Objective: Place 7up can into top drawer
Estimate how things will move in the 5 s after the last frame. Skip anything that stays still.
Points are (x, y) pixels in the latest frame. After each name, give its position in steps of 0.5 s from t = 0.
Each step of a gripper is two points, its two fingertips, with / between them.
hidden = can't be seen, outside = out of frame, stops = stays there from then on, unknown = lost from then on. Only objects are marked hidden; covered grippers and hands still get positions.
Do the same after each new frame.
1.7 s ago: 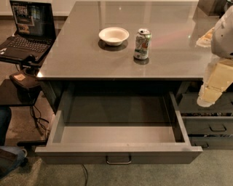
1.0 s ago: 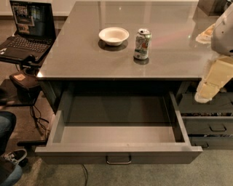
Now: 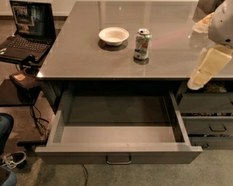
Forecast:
robot gripper: (193, 86)/(194, 28) (176, 61)/(178, 8) (167, 55)/(171, 8) (164, 58)/(169, 17) (160, 61)/(167, 27) (156, 58)/(166, 26) (153, 56)/(166, 25) (150, 54)/(165, 24) (137, 57)/(153, 30) (135, 57)/(150, 30) (133, 55)/(148, 31)

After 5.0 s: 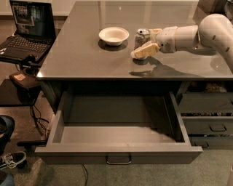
7up can: (142, 44) (139, 45) (150, 57) (168, 73) (186, 89) (177, 96) (168, 102) (162, 103) (143, 106) (141, 105) (134, 110)
robot gripper: (133, 55)/(148, 31) (133, 50)/(144, 35) (145, 59)/(154, 47) (163, 76)/(172, 62) (181, 93)/(189, 78) (173, 102)/(183, 84) (165, 110)/(176, 90) (158, 111)/(168, 90) (140, 114)/(145, 94) (137, 112)/(142, 93) (131, 116)/(135, 99)

